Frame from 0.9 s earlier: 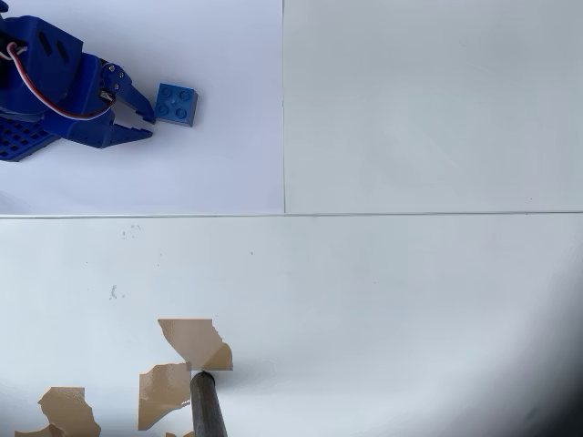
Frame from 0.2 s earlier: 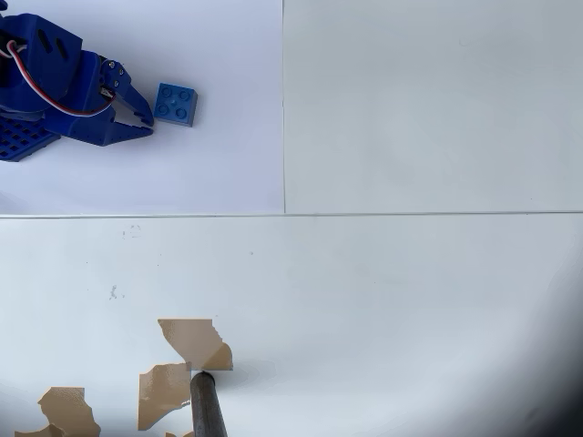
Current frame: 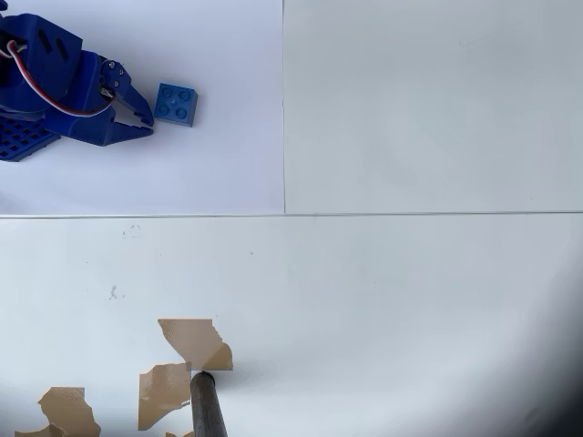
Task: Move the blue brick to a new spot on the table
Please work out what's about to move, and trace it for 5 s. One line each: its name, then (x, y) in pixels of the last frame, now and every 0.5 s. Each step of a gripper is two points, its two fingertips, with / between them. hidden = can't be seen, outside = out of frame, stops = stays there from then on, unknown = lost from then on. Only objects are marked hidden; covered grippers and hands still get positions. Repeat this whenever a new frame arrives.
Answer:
blue brick: (176, 105) (176, 105) (176, 105) (176, 105) (176, 105) (176, 106) (184, 109) (218, 96) hidden hidden hidden
gripper: (153, 130)/(153, 130) (153, 130)/(153, 130) (153, 130)/(153, 130) (144, 134)/(146, 127) (146, 125)/(158, 74) (171, 140)/(184, 93) (177, 129)/(183, 107) (236, 115)/(244, 91) (294, 129)/(302, 108) (345, 106)/(354, 83) (320, 89)/(337, 51)

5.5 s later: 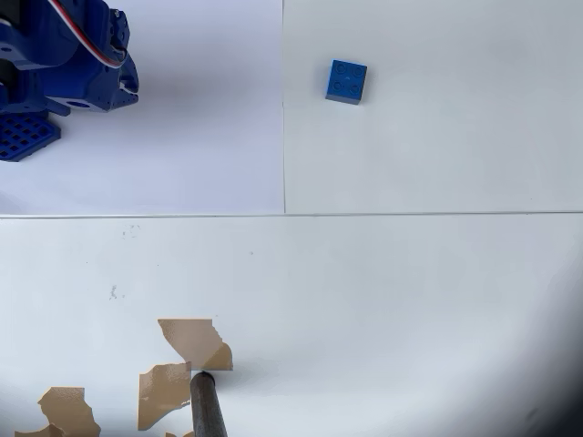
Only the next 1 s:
gripper: (138, 92)/(138, 92) (151, 113)/(151, 112) (156, 122)/(156, 121)

